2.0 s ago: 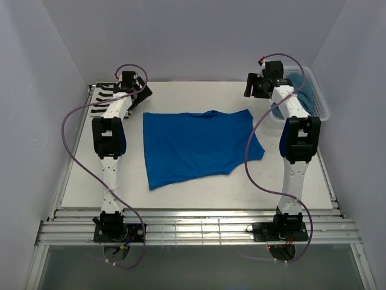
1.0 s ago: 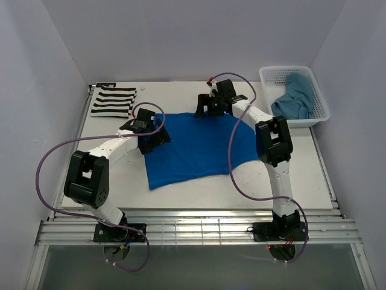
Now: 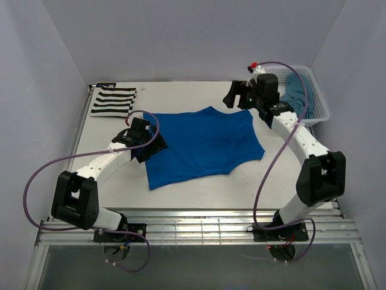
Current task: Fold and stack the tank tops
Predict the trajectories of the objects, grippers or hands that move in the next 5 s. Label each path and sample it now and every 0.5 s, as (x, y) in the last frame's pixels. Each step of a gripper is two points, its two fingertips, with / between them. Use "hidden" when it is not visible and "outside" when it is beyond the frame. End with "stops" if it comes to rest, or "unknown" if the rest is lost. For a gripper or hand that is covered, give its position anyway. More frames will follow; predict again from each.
blue tank top: (197, 147) (197, 144) (196, 137) (194, 138) (194, 138) (194, 138) (194, 138) (194, 138) (196, 143) (198, 145) (199, 142)
robot's left gripper: (150, 157)/(166, 147) (151, 144)/(166, 135) (150, 130)/(165, 122) (139, 137)/(155, 127) (131, 177)/(146, 163) (137, 179)/(145, 171) (144, 173)/(144, 173) (145, 172)/(145, 172) (145, 178)/(145, 178) (148, 175)/(148, 175) (148, 156)/(148, 156)
robot's right gripper: (224, 100)/(240, 100) (232, 143)/(248, 144) (231, 140)/(246, 142) (230, 139)/(246, 139) (216, 168)/(232, 167) (207, 173)/(223, 173) (209, 170)/(219, 171) (214, 170)/(214, 170) (220, 178)/(220, 178) (222, 179)/(223, 179) (220, 168)/(220, 168)

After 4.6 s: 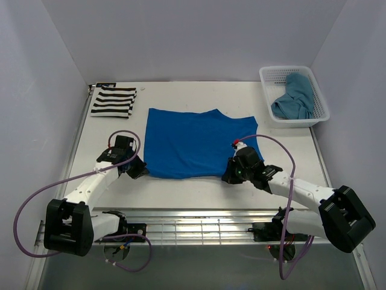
blue tank top: (198, 145) (199, 141) (200, 139) stops
robot's left gripper: (148, 172)/(148, 172) (148, 154)/(148, 154) (148, 148)/(148, 148) (150, 144)/(150, 144) (148, 145)/(148, 145) (146, 146)/(150, 142) (141, 145)/(154, 131) (148, 153)/(163, 141) (150, 156)/(165, 144) (150, 156)/(165, 145) (150, 159)/(165, 147)
robot's right gripper: (222, 178)/(222, 178) (220, 167)/(220, 167) (220, 159)/(221, 159) (220, 155)/(220, 155) (221, 154)/(221, 154) (221, 148)/(221, 148) (214, 140)/(229, 138) (231, 169)/(247, 169) (237, 168)/(254, 169) (240, 157)/(256, 158) (239, 154)/(256, 156)

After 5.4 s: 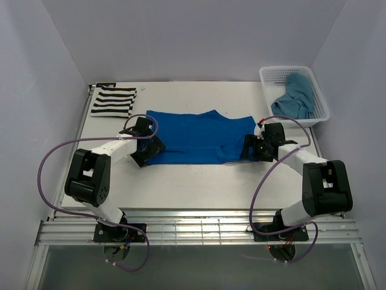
blue tank top: (200, 139) (200, 145) (200, 147) stops
robot's left gripper: (148, 164)/(162, 152) (145, 176)/(160, 164) (141, 138)/(157, 125) (139, 120)/(155, 112) (142, 121)/(157, 114) (146, 118)/(153, 114) (150, 117)/(150, 117) (150, 116)/(150, 116) (150, 117)/(150, 117) (150, 122)/(150, 122) (148, 124)/(148, 124)
robot's right gripper: (241, 158)/(257, 160) (242, 168)/(258, 171) (243, 139)/(261, 141) (214, 112)/(231, 111) (209, 115)/(225, 114) (210, 120)/(225, 118) (209, 123)/(225, 121) (208, 118)/(223, 117) (214, 119)/(215, 119) (217, 123)/(217, 123) (219, 131)/(220, 131)

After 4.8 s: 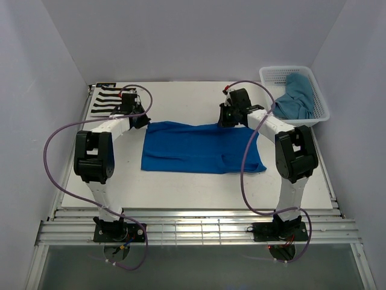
robot's left gripper: (149, 122)/(149, 122) (146, 129)/(146, 129) (146, 140)/(146, 140) (138, 153)/(150, 145) (142, 136)/(157, 125) (157, 144)/(171, 135) stops
robot's right gripper: (218, 125)/(219, 125) (222, 139)/(222, 139) (222, 148)/(222, 148) (222, 153)/(229, 153) (223, 119)/(239, 119) (223, 120)/(239, 121) (228, 130)/(243, 132) (232, 135)/(249, 138) (240, 135)/(257, 138) (248, 131)/(265, 134) (258, 133)/(259, 133)

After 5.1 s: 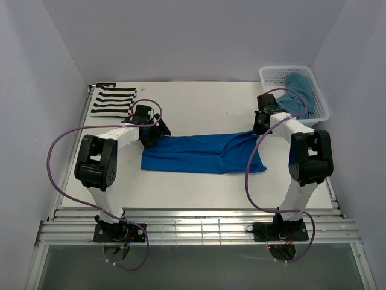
blue tank top: (204, 153) (204, 154) (203, 155) (203, 155) (203, 155) (198, 155) (194, 157) (192, 159) (191, 159) (191, 157) (193, 150)
robot's left gripper: (156, 145)/(170, 135) (155, 145)/(170, 135) (155, 146)/(169, 136) (154, 147)/(168, 138) (153, 147)/(168, 138) (150, 166)/(163, 153) (169, 201)/(181, 185) (167, 195)/(180, 178) (149, 195)/(164, 179) (144, 198)/(160, 183) (148, 199)/(165, 186)
robot's right gripper: (259, 133)/(259, 134) (261, 135)/(261, 135) (259, 145)/(265, 146) (247, 134)/(264, 136) (234, 139)/(247, 143) (221, 125)/(233, 128) (191, 110)/(203, 112) (181, 109)/(193, 109) (186, 122)/(202, 119) (191, 160)/(206, 156) (193, 142)/(207, 140)

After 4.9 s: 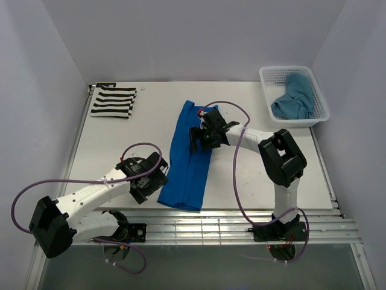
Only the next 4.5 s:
blue tank top: (191, 156) (198, 140) (199, 138) (199, 138) (199, 138) (199, 138) (200, 140) (201, 144) (201, 141) (201, 133)
robot's left gripper: (147, 198)/(163, 185) (153, 199)/(170, 187) (163, 192)/(181, 183) (172, 186)/(189, 180) (180, 184)/(184, 182) (184, 183)/(184, 183) (184, 183)/(184, 183) (183, 189)/(183, 189) (186, 180)/(186, 180) (185, 160)/(185, 160)
robot's right gripper: (191, 151)/(206, 148) (199, 128)/(213, 125) (215, 161)/(230, 159) (214, 176)/(229, 178) (211, 179)/(223, 181) (214, 180)/(219, 181) (219, 183)/(220, 183) (220, 187)/(220, 187) (221, 179)/(221, 179) (220, 159)/(220, 159)

